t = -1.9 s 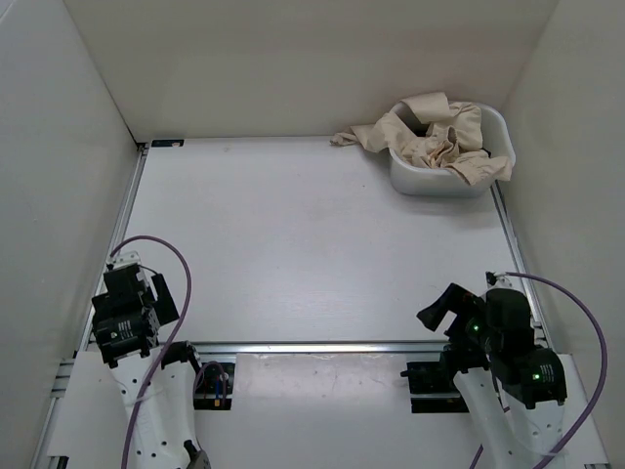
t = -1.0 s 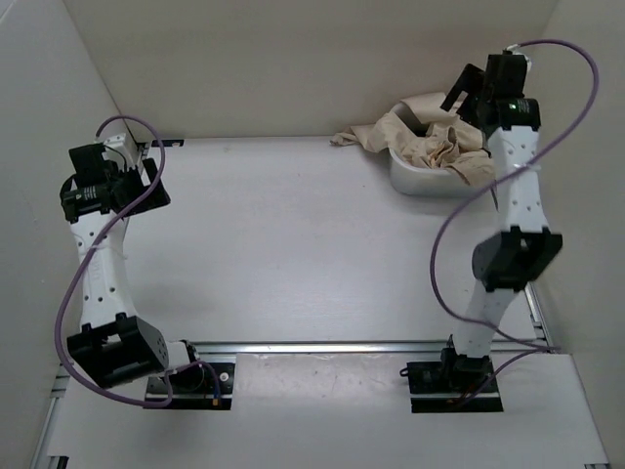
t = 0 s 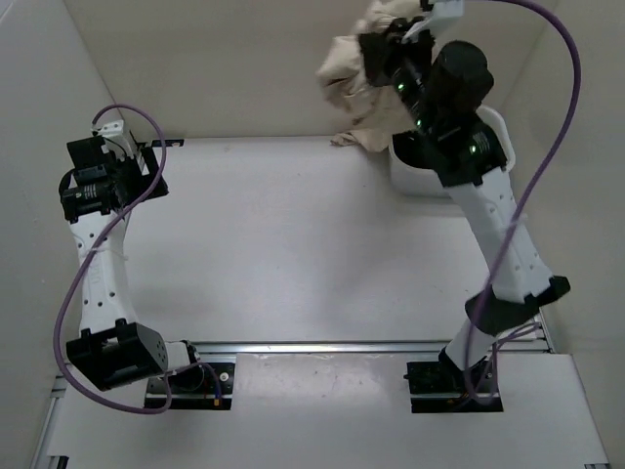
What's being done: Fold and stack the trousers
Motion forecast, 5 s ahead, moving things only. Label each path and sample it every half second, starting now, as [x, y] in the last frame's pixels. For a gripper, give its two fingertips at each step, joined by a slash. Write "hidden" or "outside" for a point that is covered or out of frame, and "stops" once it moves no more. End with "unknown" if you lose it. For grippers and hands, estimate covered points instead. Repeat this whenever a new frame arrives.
beige trousers: [371, 78] [331, 164] [298, 235] [298, 235] [296, 232] [288, 233] [288, 234] [306, 239] [314, 241] [314, 241] [318, 249]
robot's left gripper: [131, 192]/[165, 184] [128, 185]/[163, 177] [193, 230]/[221, 229] [257, 287]/[280, 295] [262, 293]/[262, 293] [161, 205]/[161, 205] [155, 197]/[155, 197] [147, 211]/[179, 207] [129, 246]/[155, 235] [149, 235]/[159, 230] [130, 221]/[131, 220]
robot's right gripper: [363, 34]/[366, 33] [295, 74]/[298, 74] [345, 208]/[377, 210] [318, 221]/[348, 225] [346, 223]/[346, 223] [430, 212]/[431, 212] [427, 231]/[427, 232] [435, 238]/[435, 239] [443, 243]/[443, 243] [442, 245]/[442, 245] [469, 221]/[469, 222]

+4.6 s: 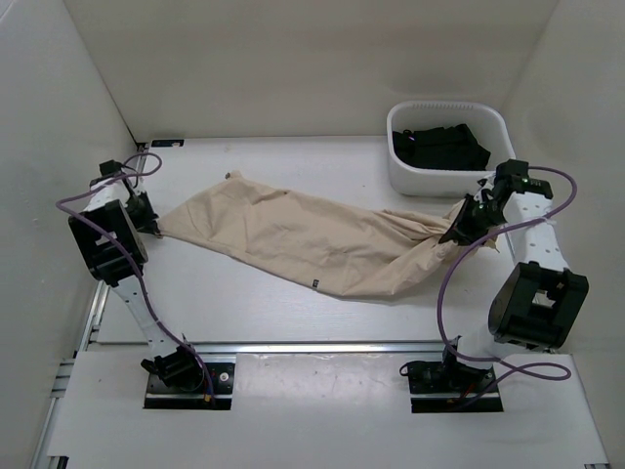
beige trousers: [314, 241] [319, 252] [323, 263] [327, 274] [327, 274] [331, 272] [338, 273] stops
robot's left gripper: [157, 233]/[158, 232] [107, 205]/[107, 205] [141, 308]/[142, 308] [108, 304]/[139, 288] [138, 292]/[166, 278] [173, 283]/[173, 283] [213, 311]/[234, 315] [178, 269]/[203, 263] [218, 283]/[219, 283] [262, 307]/[279, 318] [229, 264]/[252, 270]
robot's right gripper: [442, 242]/[442, 242] [467, 249]/[468, 249] [451, 272]/[469, 297] [454, 306]/[478, 336] [448, 328]/[455, 339] [461, 316]/[461, 316] [460, 319]/[460, 319] stops

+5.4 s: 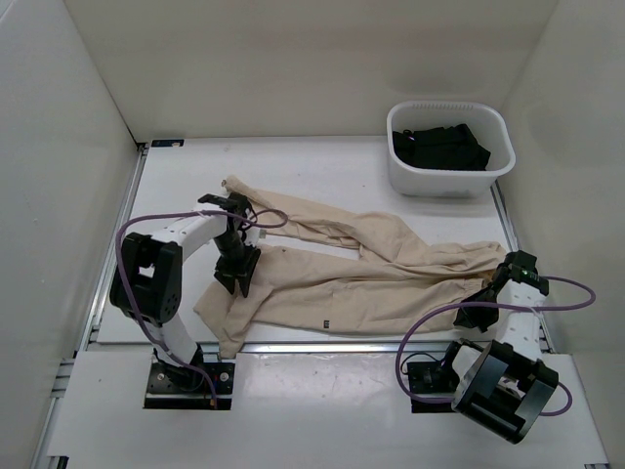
beige trousers: [340, 274] [334, 271] [328, 270] [322, 269] [319, 269] [318, 270] [315, 275] [312, 277] [311, 277] [310, 275] [306, 273]
robot's left gripper: [234, 293]/[247, 295] [235, 291]/[235, 291] [155, 249]/[155, 249] [121, 249]/[144, 245] [112, 268]/[141, 262] [120, 310]/[147, 304] [104, 308]/[137, 297] [169, 159]/[193, 151] [236, 183]/[259, 181] [231, 187]/[231, 187] [180, 165]/[180, 165]
robot's right gripper: [457, 323]/[457, 323] [460, 322]/[460, 322] [472, 310]/[472, 310] [471, 286]/[493, 306] [486, 278]/[488, 280] [449, 302]/[449, 302] [466, 314]/[469, 323] [487, 259]/[498, 286] [478, 242]/[496, 264] [473, 256]/[473, 256] [484, 246]/[484, 246]

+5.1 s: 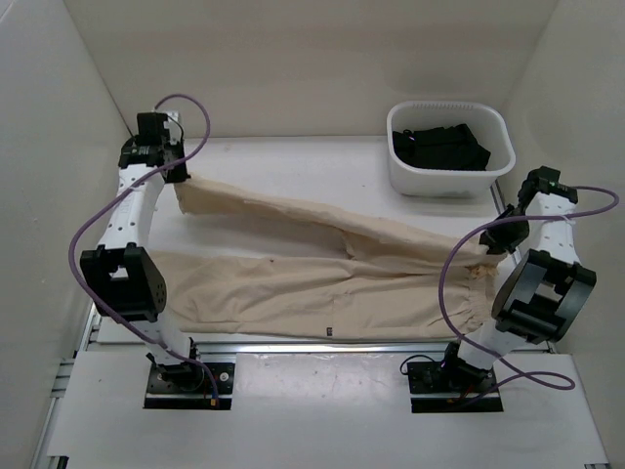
beige trousers: [306, 273] [309, 279] [309, 279] [304, 269] [307, 281] [308, 282] [307, 282] [306, 283] [303, 286] [300, 289] [300, 294]
robot's left gripper: [180, 179]/[180, 179] [184, 250]/[184, 250] [175, 246]/[175, 246] [149, 180]/[149, 180] [147, 265]/[147, 265] [144, 262]/[144, 262] [137, 259]/[137, 259] [135, 257]/[135, 257] [102, 187]/[102, 187] [120, 313]/[120, 313] [90, 294]/[90, 294]
robot's right gripper: [479, 250]/[484, 254] [479, 247]/[493, 265] [457, 255]/[461, 267] [464, 231]/[464, 231] [446, 252]/[460, 276] [466, 257]/[480, 283] [473, 256]/[479, 268] [476, 256]/[476, 256] [482, 231]/[482, 231] [469, 301]/[469, 301] [478, 285]/[478, 285]

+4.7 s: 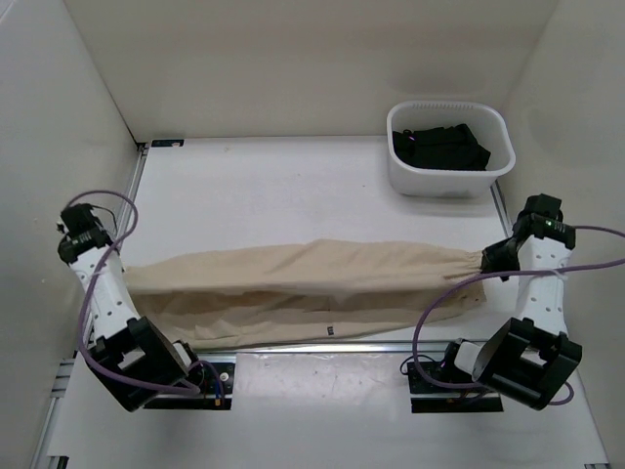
beige trousers: [299, 292] [301, 295] [303, 298] [305, 293] [309, 287] [319, 266] [323, 259] [322, 259] [297, 259] [268, 260] [259, 261]
robot's left gripper: [98, 290]/[98, 290] [93, 317]/[93, 316] [74, 302]/[97, 287] [112, 306]/[130, 296] [127, 291]/[136, 287] [149, 258]/[159, 256] [149, 263]/[160, 260] [149, 269]/[160, 267] [149, 270]/[161, 268] [158, 258]/[169, 256] [156, 256]/[170, 255]
robot's right gripper: [485, 272]/[485, 272] [482, 298]/[482, 298] [479, 273]/[492, 287] [441, 260]/[453, 269] [444, 281]/[448, 285] [456, 230]/[477, 249] [479, 264]/[499, 291] [480, 264]/[480, 264] [438, 198]/[438, 198] [278, 239]/[279, 239] [238, 271]/[256, 251]

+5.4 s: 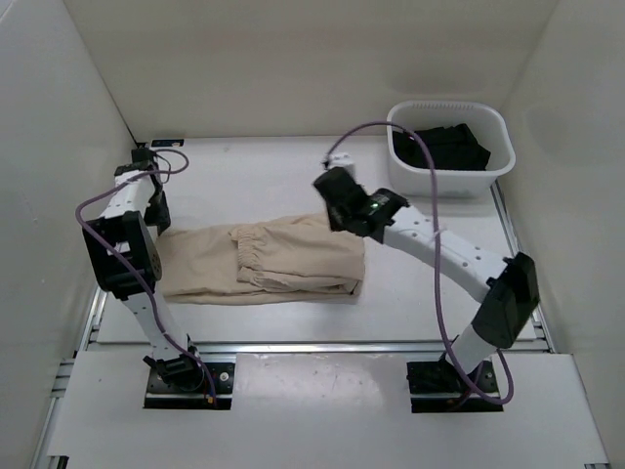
beige trousers: [259, 262] [263, 262] [265, 263] [264, 264] [264, 264] [262, 264] [260, 266] [264, 268] [330, 252] [329, 245] [318, 239]
robot's left gripper: [139, 236]/[159, 234] [166, 188]/[189, 188] [261, 269]/[275, 275] [262, 267]/[275, 274] [261, 267]/[275, 274] [260, 267]/[275, 274] [259, 268]/[274, 275] [258, 268]/[274, 275] [238, 248]/[264, 256] [251, 261]/[275, 265] [252, 265]/[271, 265]
robot's right gripper: [336, 219]/[336, 219] [367, 281]/[367, 281] [361, 227]/[362, 227] [346, 217]/[346, 217] [345, 218]/[369, 227] [346, 274]/[366, 281] [353, 278]/[381, 287] [355, 284]/[355, 284] [416, 221]/[417, 222] [306, 239]/[307, 239] [264, 226]/[269, 227]

